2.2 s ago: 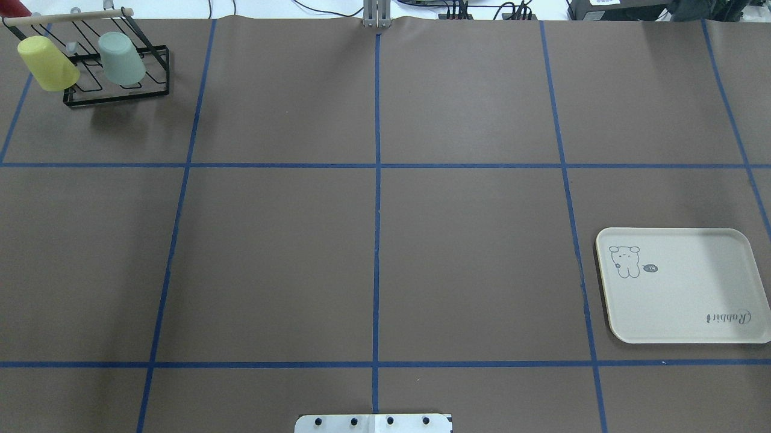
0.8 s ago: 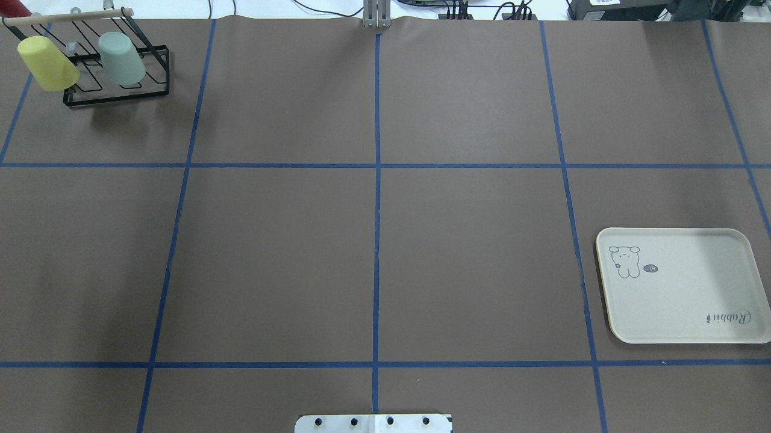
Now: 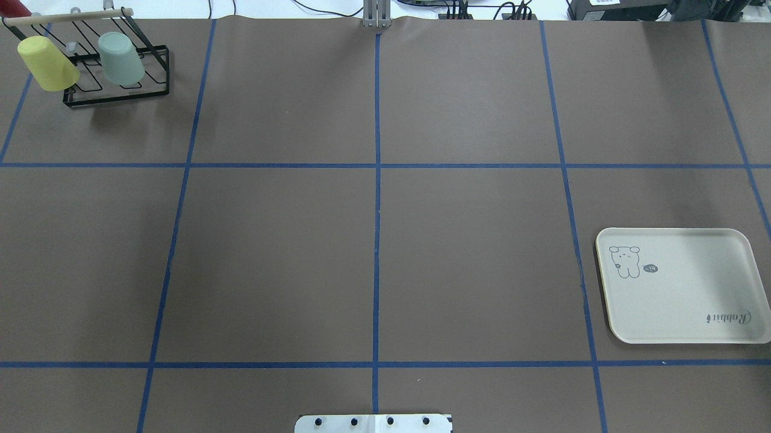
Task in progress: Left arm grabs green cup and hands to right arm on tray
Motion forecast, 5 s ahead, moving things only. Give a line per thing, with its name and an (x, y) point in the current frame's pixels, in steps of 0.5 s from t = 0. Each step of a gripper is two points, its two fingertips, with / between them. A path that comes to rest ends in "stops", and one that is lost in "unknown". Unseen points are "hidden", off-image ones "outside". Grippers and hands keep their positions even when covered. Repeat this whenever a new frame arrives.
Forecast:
robot's left gripper: outside (12, 55)/(64, 59) (54, 20)/(107, 25) (85, 22)/(136, 30) (94, 33)/(143, 43) (92, 39)/(141, 49) (91, 43)/(140, 54) (95, 45)/(142, 56) (101, 48)/(136, 56) (100, 43)/(135, 51) (92, 34)/(128, 44)
robot's right gripper: outside (766, 153)/outside (736, 148)/outside (729, 147)/outside stops

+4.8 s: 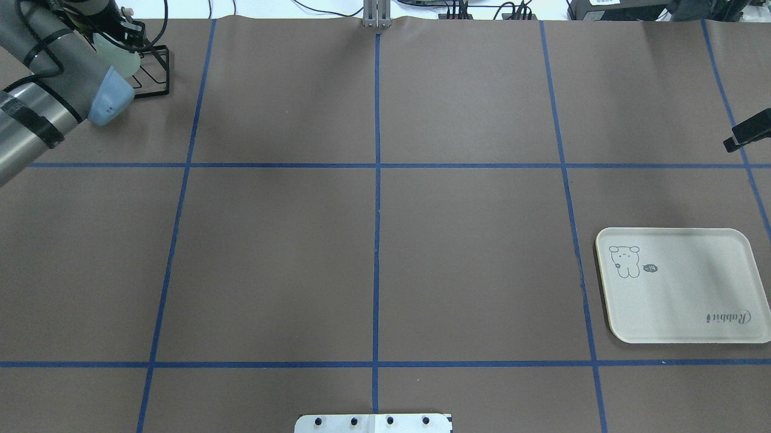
pale green cup: (117, 52) (103, 41) (85, 24) (113, 26) (182, 55) (251, 84) (288, 114) (318, 146) (336, 162) (336, 149) (341, 155)
robot's left gripper: (97, 39)/(132, 48) (80, 27)/(117, 39) (56, 3)/(96, 13) (88, 14)/(127, 14) (154, 41)/(190, 32) (230, 82)/(261, 63) (268, 116)/(296, 88) (296, 161)/(325, 126) (314, 174)/(337, 127) (315, 160)/(332, 108) (322, 171)/(340, 121)
robot's right gripper: (728, 147)/outside (728, 147)/outside (728, 147)/outside (711, 133)/(755, 126) (654, 114)/(694, 119) (592, 101)/(625, 119) (545, 84)/(571, 114) (481, 99)/(494, 138) (451, 145)/(439, 187) (498, 158)/(464, 202) (484, 147)/(447, 195)

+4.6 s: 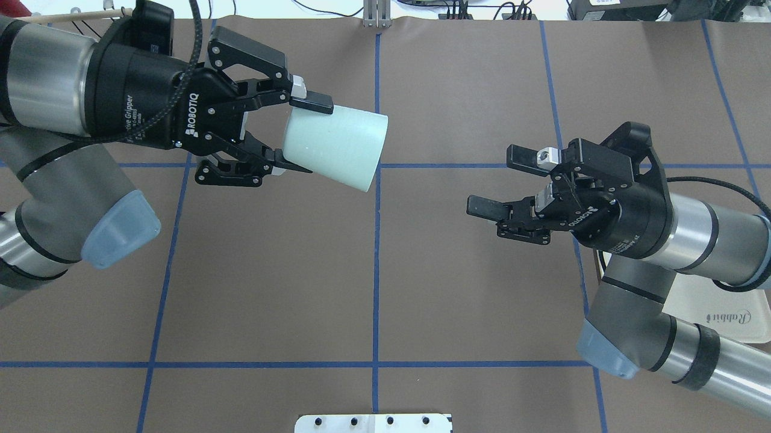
pale green cup: (336, 146) (343, 158) (350, 171) (357, 184) (358, 187) (359, 190) (360, 189) (362, 187) (363, 186) (361, 191) (381, 193)
robot's left gripper: (315, 160)/(332, 108) (325, 176)/(343, 126) (330, 186)/(350, 138) (335, 196)/(355, 149) (336, 199)/(356, 153) (336, 201)/(356, 154) (336, 201)/(356, 154) (336, 202)/(357, 155) (335, 203)/(357, 154) (326, 209)/(355, 142) (323, 209)/(351, 143)
robot's right gripper: (504, 157)/(467, 201) (467, 142)/(433, 192) (418, 131)/(393, 185) (410, 128)/(386, 181) (399, 131)/(381, 173) (393, 135)/(379, 168) (391, 138)/(379, 167) (385, 148)/(380, 161) (383, 155)/(381, 161) (379, 165)/(378, 167) (395, 171)/(394, 173)

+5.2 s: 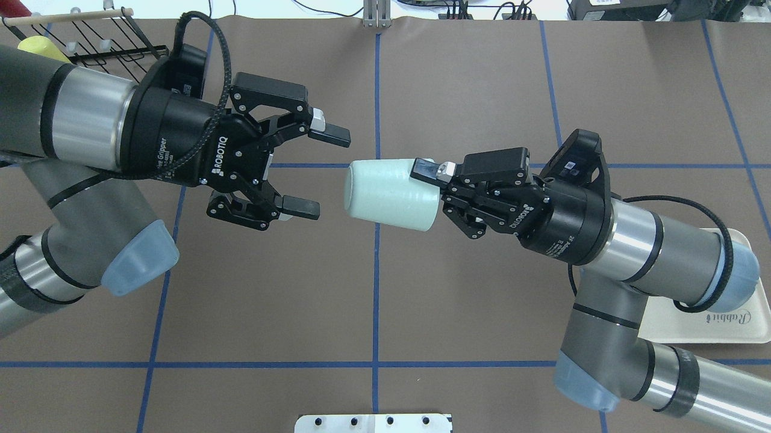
pale green cup: (392, 194) (449, 151) (492, 139) (538, 132) (602, 137) (666, 154) (722, 176) (726, 199) (705, 221) (686, 241) (683, 255)
robot's left gripper: (321, 207)/(349, 140) (300, 190)/(326, 136) (228, 155)/(252, 122) (141, 101)/(171, 82) (31, 95)/(73, 101) outside outside outside stops
robot's right gripper: (410, 167)/(410, 170) (459, 126)/(459, 129) (487, 118)/(488, 120) (530, 113)/(531, 114) (584, 119)/(586, 120) (651, 143)/(653, 143) (701, 164)/(704, 164) (729, 194)/(732, 193) (679, 212)/(681, 212) (674, 240)/(676, 240) (666, 254)/(668, 254)

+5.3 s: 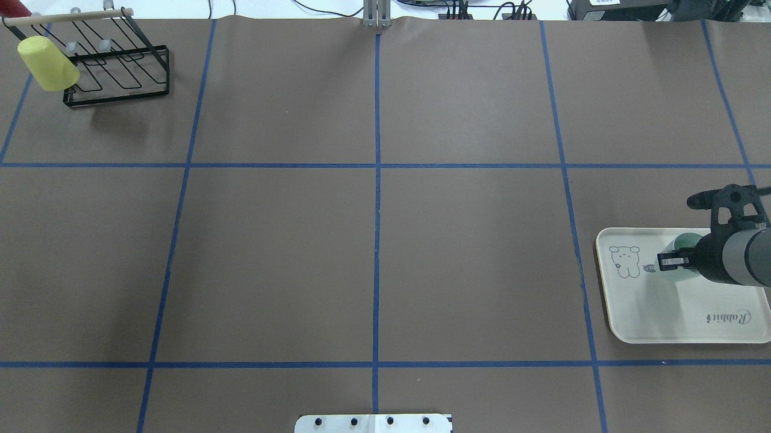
robot's right gripper: (664, 256)/(667, 255) (662, 258)/(664, 258) (657, 259)/(668, 258) (640, 258)/(687, 252) (675, 233)/(725, 225) (760, 179)/outside outside outside outside outside outside

